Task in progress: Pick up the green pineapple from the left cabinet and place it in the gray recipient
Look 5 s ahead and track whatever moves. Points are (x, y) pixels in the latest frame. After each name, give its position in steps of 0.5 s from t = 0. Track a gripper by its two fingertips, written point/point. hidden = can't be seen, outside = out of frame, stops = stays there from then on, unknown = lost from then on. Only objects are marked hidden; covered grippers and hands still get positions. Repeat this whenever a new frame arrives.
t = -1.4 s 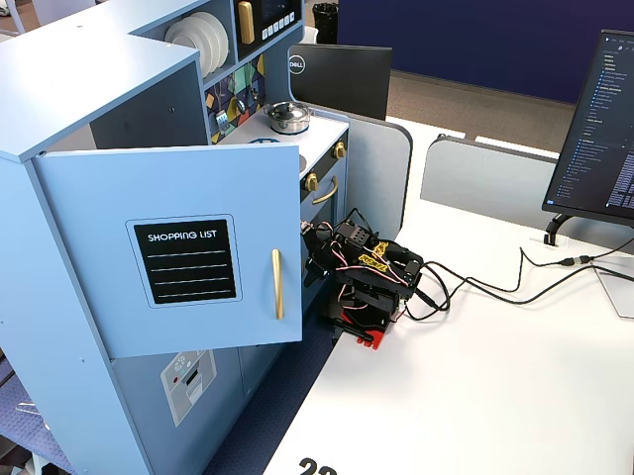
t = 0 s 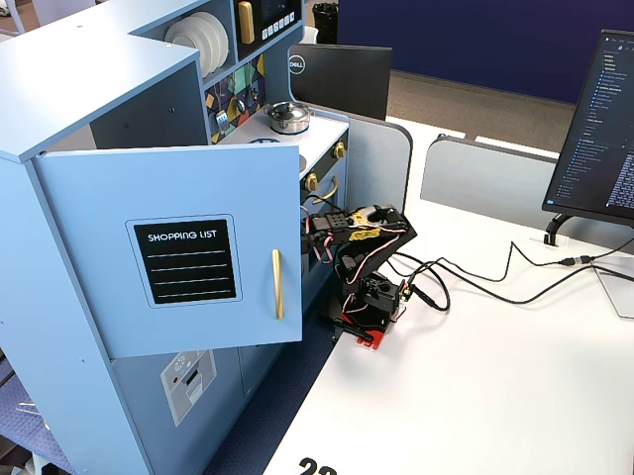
black robot gripper: (253, 265)/(258, 255) (231, 269)/(238, 254) (216, 276)/(222, 264) (226, 273)/(231, 262) (231, 242)/(236, 231) (228, 194)/(236, 185) (223, 158)/(236, 146) (258, 188)/(266, 176) (293, 270)/(296, 268) (300, 277)/(302, 277) (306, 284)/(308, 285)

